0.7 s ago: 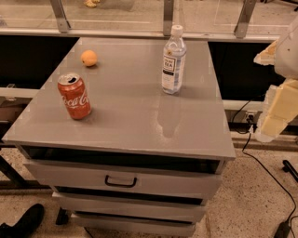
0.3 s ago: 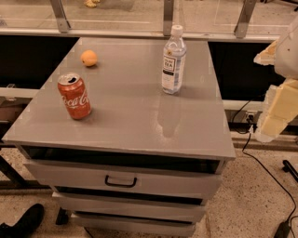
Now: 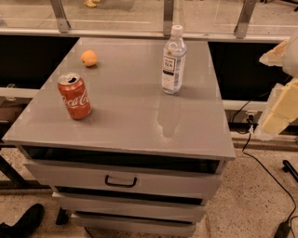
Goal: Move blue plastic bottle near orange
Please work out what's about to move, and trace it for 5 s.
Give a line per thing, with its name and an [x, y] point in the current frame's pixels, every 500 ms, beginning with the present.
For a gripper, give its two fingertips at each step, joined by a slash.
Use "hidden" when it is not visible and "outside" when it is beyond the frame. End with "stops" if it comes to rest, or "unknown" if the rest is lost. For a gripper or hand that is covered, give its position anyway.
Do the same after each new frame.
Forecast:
robot gripper with yellow fingers: [260, 137]/[261, 59] [265, 140]/[283, 71] [264, 134]/[293, 72] [260, 124]/[296, 69] [253, 119]/[296, 65] [236, 115]/[286, 62] [205, 110]/[261, 63] [187, 104]/[239, 64] [168, 99]/[217, 65] [155, 94]/[202, 65] [159, 87]/[210, 60]

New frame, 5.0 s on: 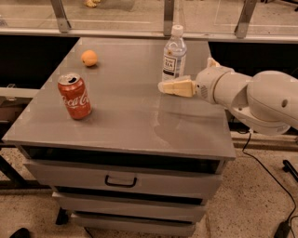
clear blue plastic bottle: [174, 61] [174, 61] [174, 61] [174, 61] [172, 61] [169, 61] [160, 54] [147, 44] [131, 34] [117, 29] [111, 34]
robot gripper with yellow fingers: [159, 87]/[210, 60] [161, 81]/[213, 57] [159, 77]/[212, 55] [150, 74]/[202, 53] [148, 70]/[192, 53] [148, 66]/[181, 54] [141, 58]/[169, 48] [130, 48]/[156, 39] [115, 39]/[139, 28] [102, 35]/[124, 22] [97, 41]/[117, 27]

